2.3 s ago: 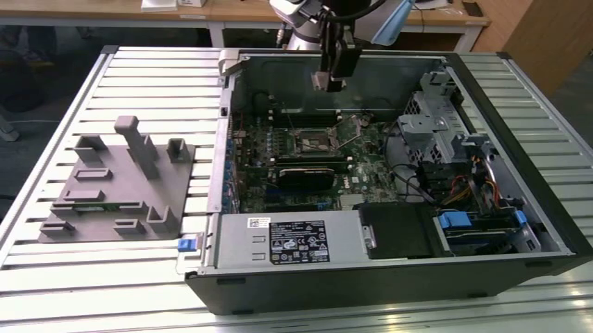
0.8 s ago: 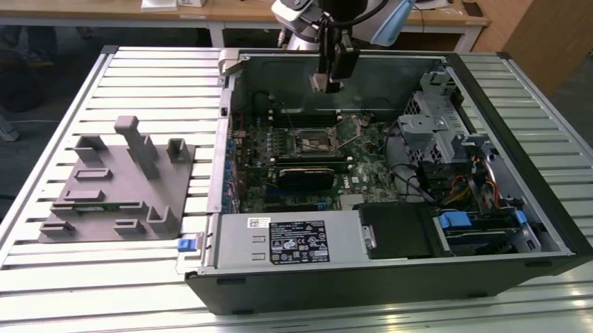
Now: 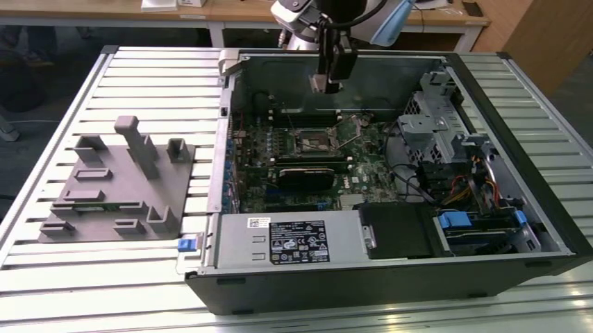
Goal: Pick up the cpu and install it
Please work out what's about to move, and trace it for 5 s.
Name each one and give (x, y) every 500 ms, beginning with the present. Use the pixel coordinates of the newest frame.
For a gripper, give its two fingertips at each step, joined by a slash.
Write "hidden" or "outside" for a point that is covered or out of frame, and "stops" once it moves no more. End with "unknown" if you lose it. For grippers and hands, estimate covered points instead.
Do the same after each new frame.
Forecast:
CPU chip: (325, 87) (325, 89) (325, 91) (324, 93) (324, 95) (324, 96) (324, 97) stops
gripper: (330, 96)/(324, 79) (330, 98)/(324, 81) (329, 99)/(323, 83) (329, 101)/(323, 85) (329, 103)/(323, 87) (328, 105)/(323, 88) stops

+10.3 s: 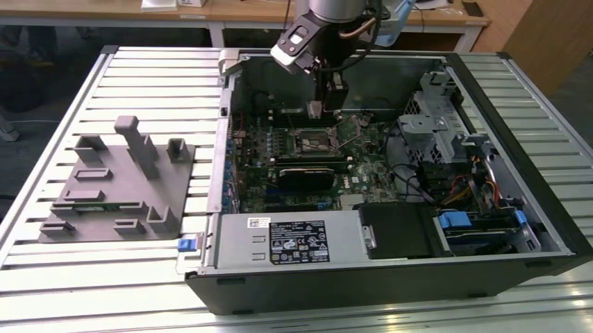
CPU chip: (322, 114) (321, 116) (320, 120) (320, 121) (319, 122) (319, 125) (318, 127) (317, 130) (317, 132) stops
gripper: (325, 121)/(321, 104) (325, 124)/(320, 107) (324, 127)/(320, 110) (324, 129)/(319, 112) (324, 130)/(319, 113) (323, 132)/(319, 116) (323, 134)/(318, 118) (321, 136)/(317, 120) (320, 138)/(316, 122) stops

